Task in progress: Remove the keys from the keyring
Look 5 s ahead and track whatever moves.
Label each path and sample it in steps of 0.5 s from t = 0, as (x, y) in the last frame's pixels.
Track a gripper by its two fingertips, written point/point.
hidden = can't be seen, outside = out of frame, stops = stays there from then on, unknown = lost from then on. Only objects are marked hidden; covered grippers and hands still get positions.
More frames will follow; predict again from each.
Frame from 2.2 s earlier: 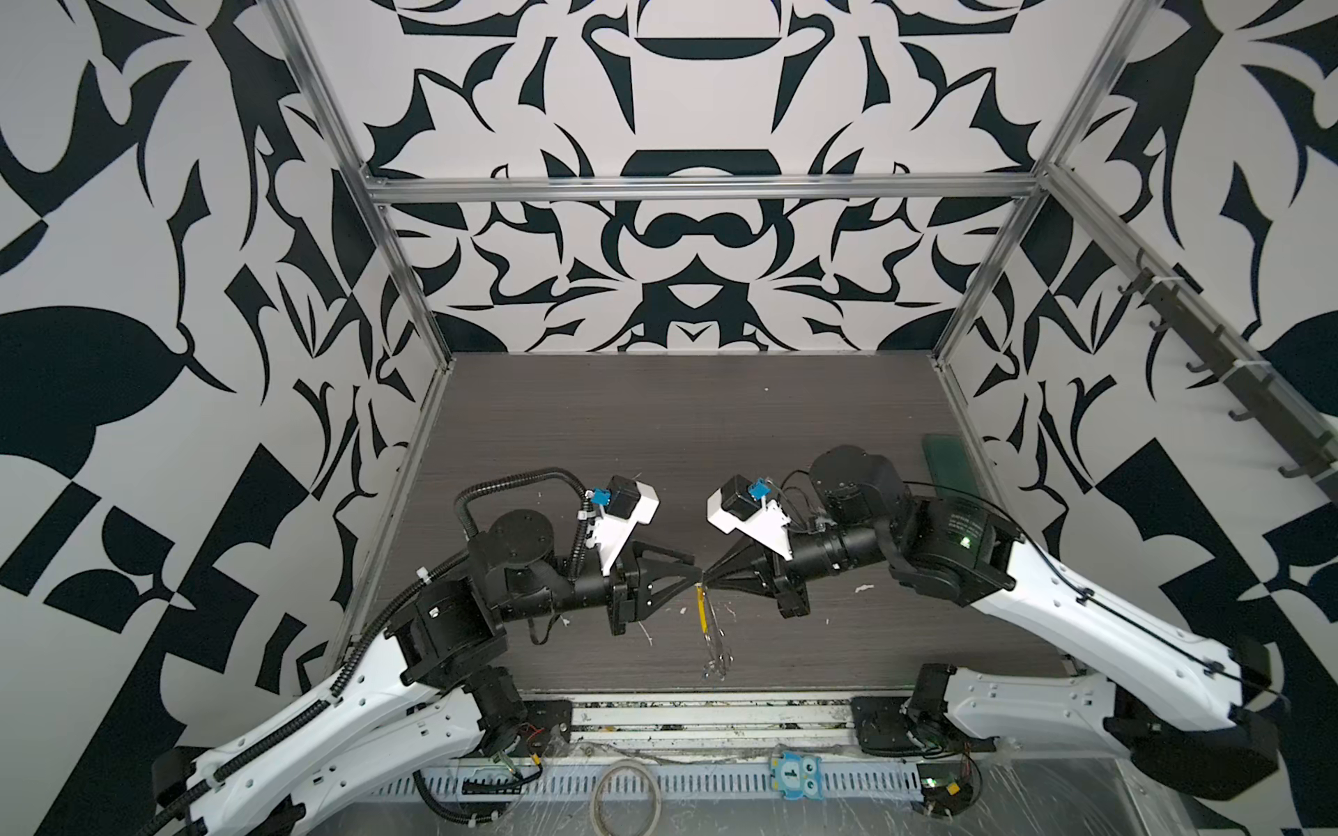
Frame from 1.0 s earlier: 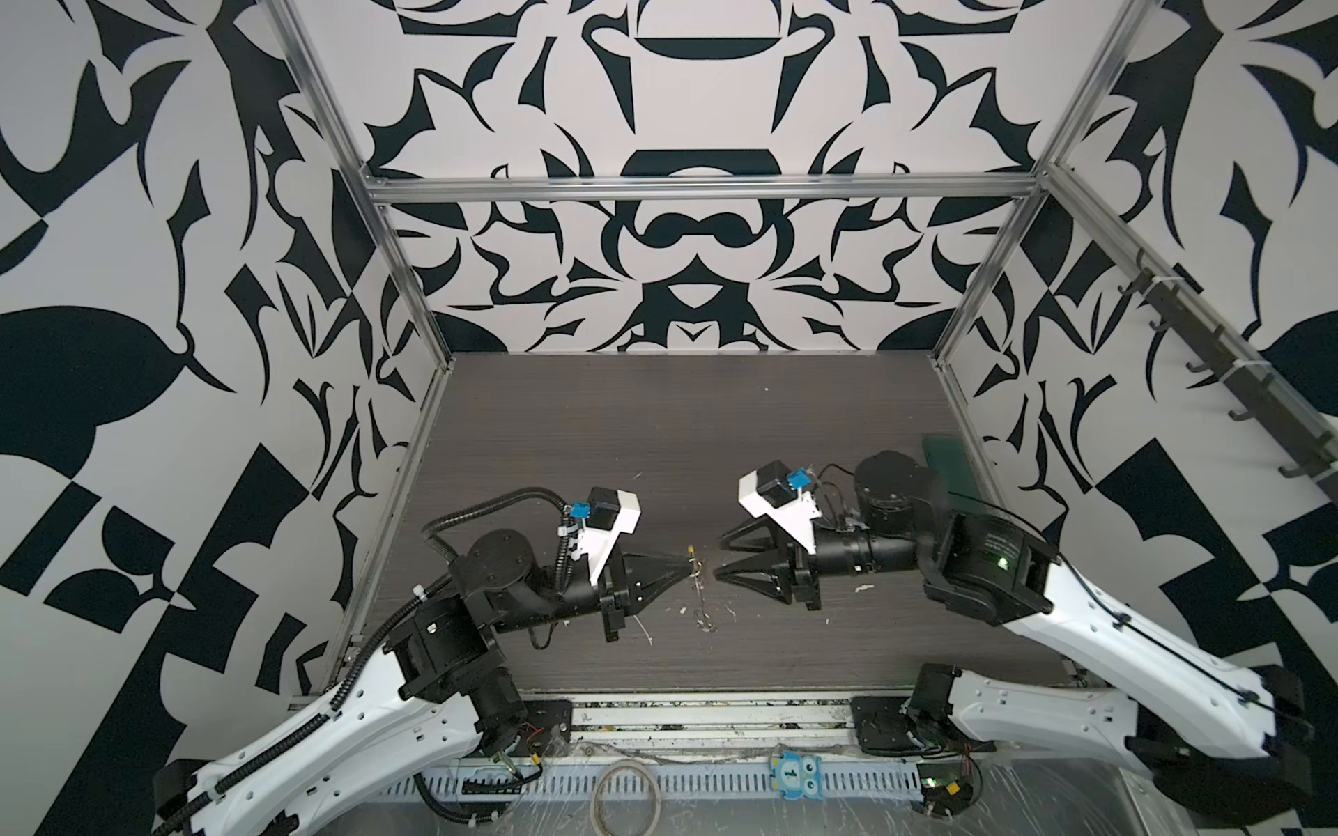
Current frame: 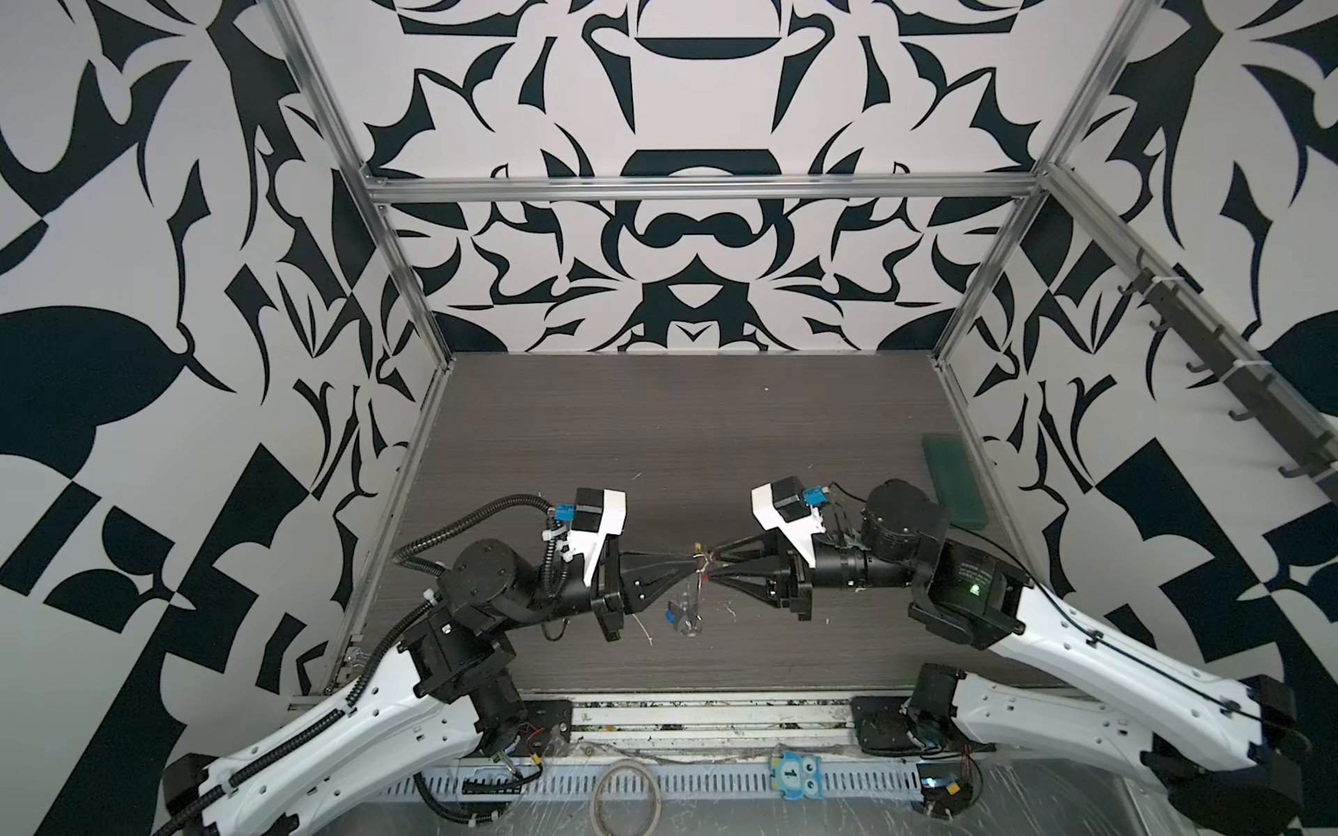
metal keyring with yellow sleeve: (696, 585) (705, 579) (699, 593) (688, 591) (686, 591) (688, 586) (693, 589) (691, 589) (693, 591) (711, 599) (715, 616)
red-headed key: (702, 573) (698, 579) (692, 584) (686, 595) (688, 583) (690, 583) (692, 585) (691, 585) (694, 587) (709, 595) (716, 607)
blue-headed key: (675, 617) (721, 614) (690, 643) (664, 637) (680, 635) (691, 628) (699, 631) (694, 631) (692, 632) (707, 635) (716, 655)
left gripper: (698, 560)/(698, 564) (698, 560)/(698, 564) (696, 562)/(696, 567) (692, 566)/(692, 571) (690, 566)/(690, 570) (688, 565)/(688, 569) (688, 564)/(688, 568) (688, 564)/(688, 568) (687, 563)/(688, 572) (682, 559)/(690, 584) (702, 580)/(704, 600)
right gripper: (713, 554)/(709, 575) (709, 564)/(709, 571) (704, 569)/(704, 576) (698, 579)/(697, 587) (718, 552)/(712, 584) (699, 555)/(696, 572) (693, 560)/(692, 567) (691, 562)/(691, 568) (693, 566)/(693, 570) (707, 572)/(707, 576) (714, 589)/(714, 593)

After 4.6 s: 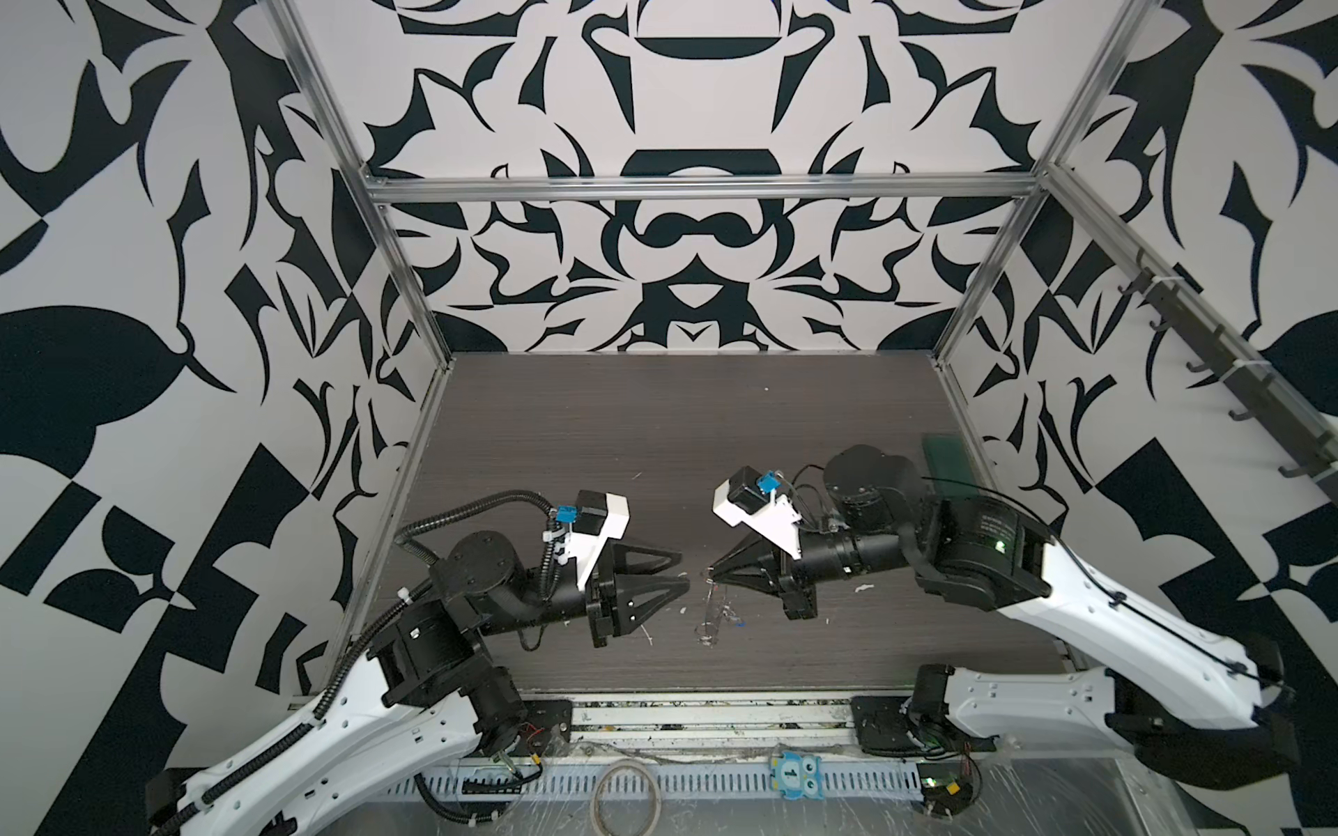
blue-headed key: (709, 635) (717, 658) (708, 658) (711, 658) (707, 652) (691, 644) (713, 652) (689, 660) (690, 658) (708, 637) (701, 637)
left gripper: (682, 558)/(690, 585) (705, 583)/(707, 602) (714, 594)/(714, 601) (714, 596)/(714, 600) (708, 594)/(708, 598) (706, 588)/(706, 592) (706, 591)/(706, 596) (707, 591)/(707, 595) (704, 588)/(704, 592) stops
right gripper: (709, 573)/(709, 577) (715, 591)/(715, 596) (714, 593)/(714, 597) (712, 591)/(712, 595) (712, 586)/(712, 595) (718, 572)/(717, 604) (721, 569)/(714, 609) (713, 575)/(710, 602) stops

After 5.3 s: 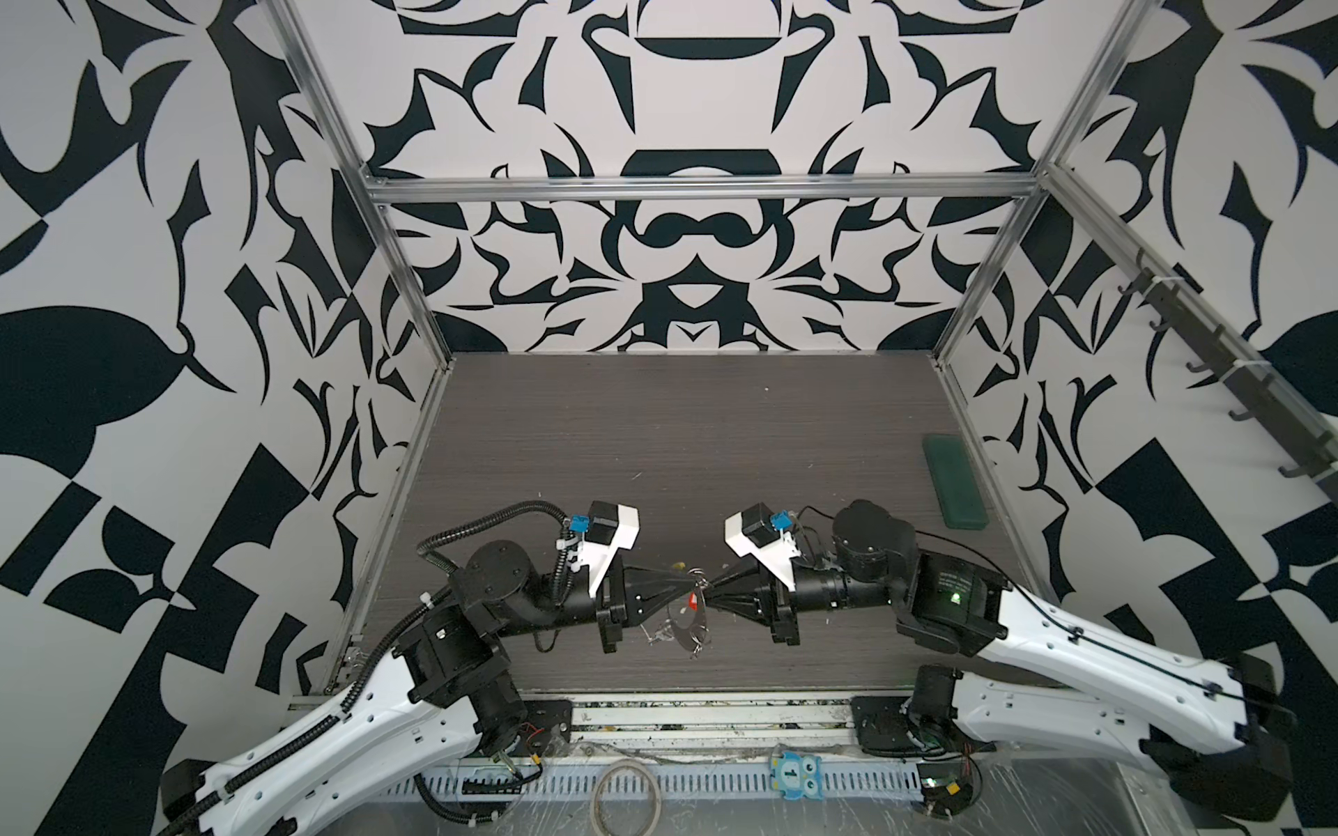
metal keyring with yellow sleeve: (688, 602) (697, 594) (701, 588) (702, 591) (711, 606) (719, 614) (723, 608) (719, 606) (698, 598) (709, 600) (710, 609)
red-headed key: (692, 600) (698, 594) (701, 587) (702, 587) (713, 596) (717, 598) (717, 598) (719, 600) (700, 594) (709, 591) (714, 593)
blue-headed key: (692, 642) (697, 635) (703, 629) (715, 633) (723, 646) (738, 646) (746, 642) (734, 640) (684, 633) (713, 644) (708, 651)
right gripper: (700, 591)/(700, 598) (705, 565)/(703, 585) (706, 557)/(703, 577) (700, 566)/(700, 571) (713, 581)/(713, 585) (713, 583)/(713, 587) (715, 585)/(715, 589) (717, 583)/(717, 587) (746, 548)/(738, 583) (723, 564)/(717, 602) (716, 573)/(714, 602)

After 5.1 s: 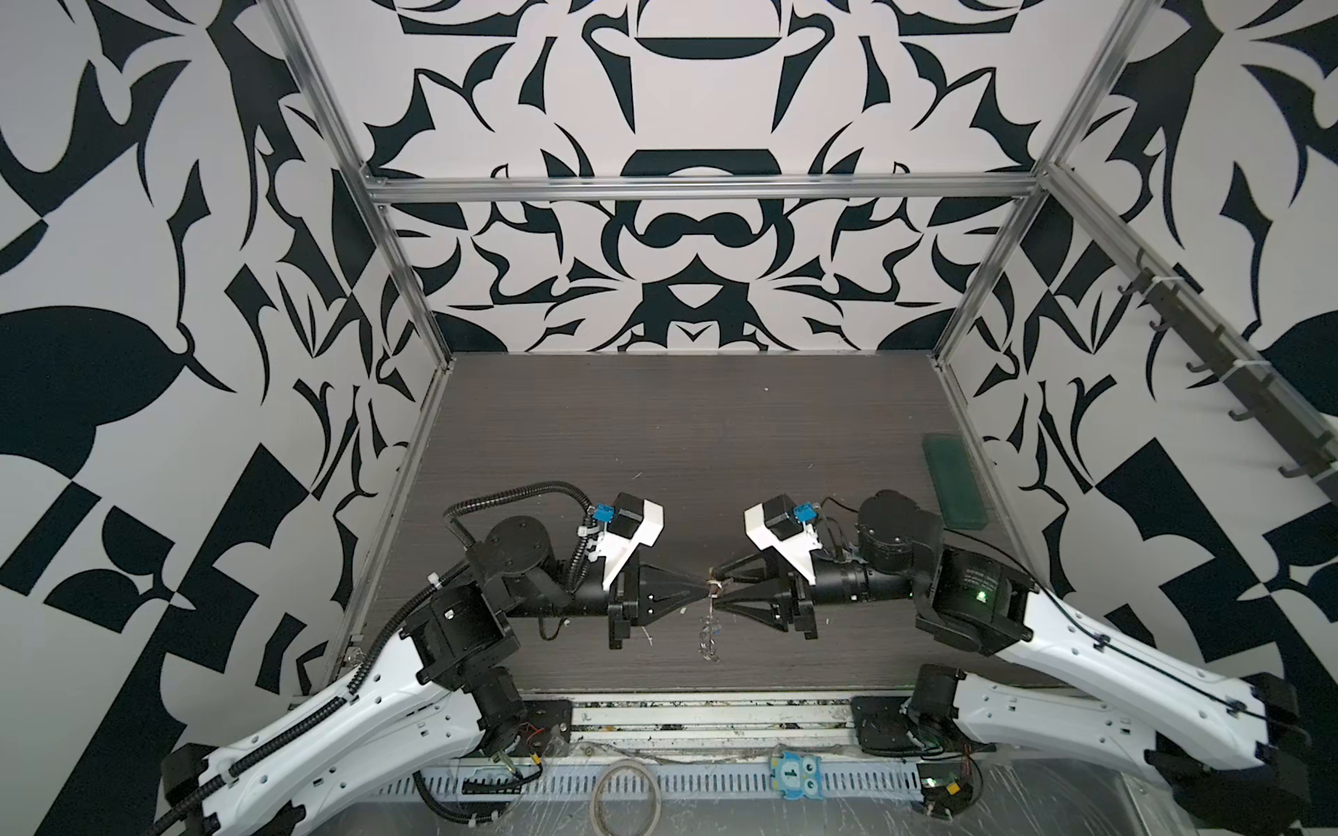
metal keyring with yellow sleeve: (711, 610) (707, 606) (696, 589) (698, 582) (696, 585) (696, 585) (696, 585) (693, 582) (690, 579) (700, 579) (713, 579)
red-headed key: (715, 594) (715, 589) (717, 585) (707, 586) (700, 589) (699, 585) (698, 580) (695, 577) (692, 577) (702, 577) (715, 577)
blue-headed key: (707, 652) (696, 642) (688, 629) (697, 623) (700, 625) (697, 626) (693, 627) (692, 625) (690, 622) (699, 621) (711, 621)
left gripper: (711, 587)/(711, 591) (705, 583)/(705, 587) (698, 571)/(698, 575) (696, 561)/(696, 565) (694, 564)/(694, 568) (696, 563)/(696, 568) (698, 562)/(698, 567) (693, 559)/(693, 563) (690, 556)/(690, 561) (691, 557)/(694, 568) (694, 560)/(699, 579)
right gripper: (715, 575)/(713, 602) (715, 581)/(715, 594) (715, 579)/(715, 585) (706, 582)/(706, 588) (700, 587)/(700, 594) (705, 567)/(701, 583) (710, 547)/(702, 573) (704, 547)/(699, 566) (697, 554)/(697, 563) (704, 557)/(704, 561) (717, 554)/(717, 558)

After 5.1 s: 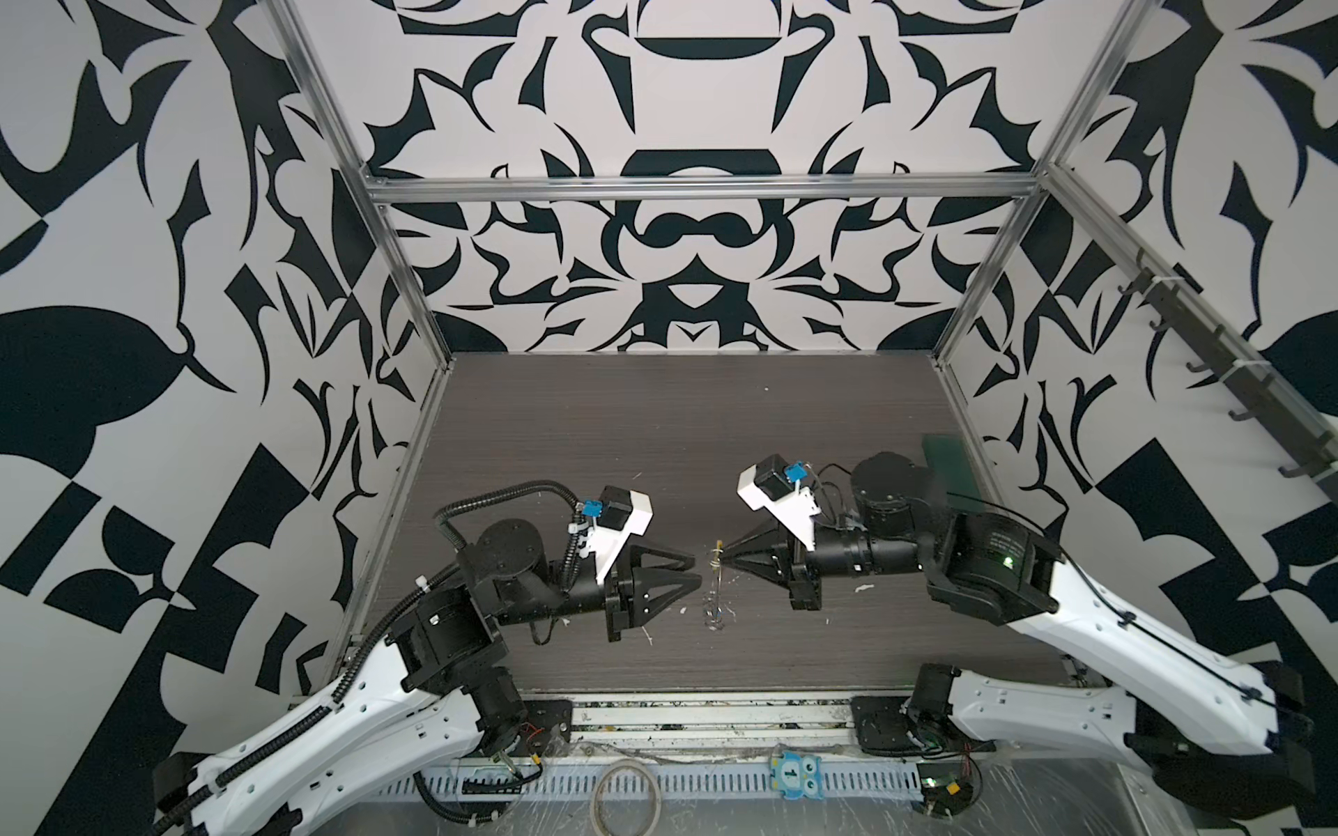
metal keyring with yellow sleeve: (715, 579) (711, 597) (712, 606) (718, 606) (717, 601) (711, 598) (712, 599) (710, 595) (707, 589) (700, 579) (694, 575)
blue-headed key: (713, 621) (713, 639) (715, 647) (723, 647) (722, 641) (715, 638) (713, 641) (713, 637) (711, 631) (702, 621) (690, 614)
left gripper: (694, 560)/(700, 581) (702, 574)/(705, 587) (709, 584)/(709, 589) (714, 583)/(714, 587) (715, 578)/(715, 582) (707, 573)/(707, 577) (709, 574)/(709, 578) (707, 570)/(707, 574) (705, 564)/(705, 568) (698, 552)/(698, 556) (694, 550)/(694, 554)
right gripper: (719, 554)/(719, 558) (713, 572)/(713, 576) (712, 582)/(712, 586) (717, 577)/(716, 587) (725, 562)/(721, 588) (736, 553)/(726, 592) (728, 554)/(721, 593) (722, 566)/(718, 587) (716, 574)/(714, 582) (711, 573)/(711, 579) (702, 573)/(702, 579)

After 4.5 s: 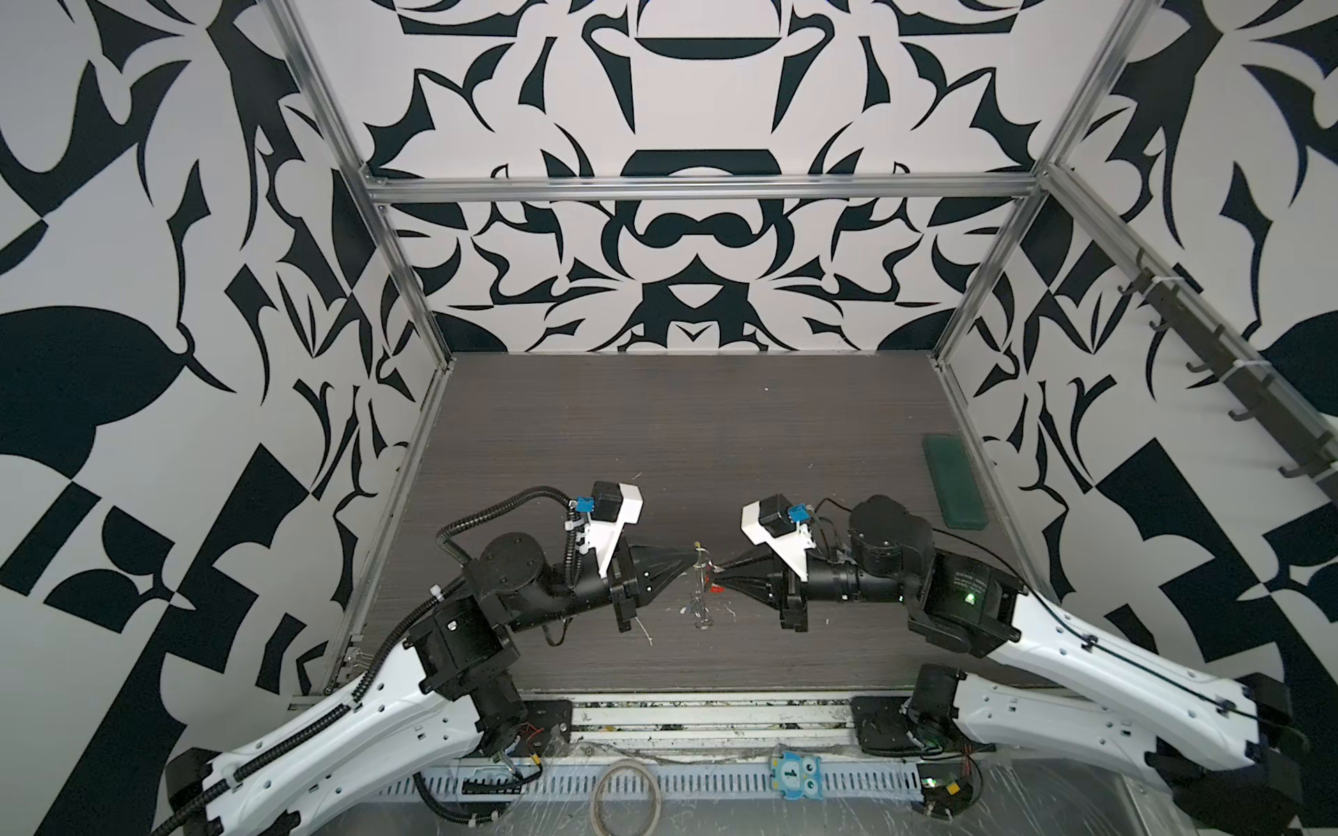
metal keyring with yellow sleeve: (700, 579) (694, 575) (688, 574) (684, 561) (679, 547) (673, 545) (677, 550) (672, 555) (662, 559) (640, 553) (645, 554)
red-headed key: (715, 585) (707, 585) (699, 585) (688, 580) (680, 575) (678, 576) (679, 579) (685, 596) (699, 605) (742, 578) (759, 571)
blue-headed key: (702, 621) (690, 614) (680, 613) hidden hidden hidden hidden hidden (653, 599) (639, 593) (660, 587)
left gripper: (698, 552)/(698, 556) (694, 550)/(694, 554) (692, 549)/(692, 553) (691, 544)/(691, 549) (689, 540)/(689, 545) (687, 540)/(687, 544) (686, 541)/(686, 545) (680, 536)/(680, 540) (670, 530)/(670, 534) (645, 525)/(645, 530) (638, 526)/(638, 530)
right gripper: (711, 573)/(711, 579) (702, 573)/(702, 579) (695, 573)/(695, 579) (683, 568)/(683, 575) (674, 564)/(674, 571) (672, 565)/(672, 572) (673, 568)/(673, 575) (680, 587)/(680, 593) (694, 596)/(694, 602) (736, 566)/(736, 572) (754, 557)/(755, 563)

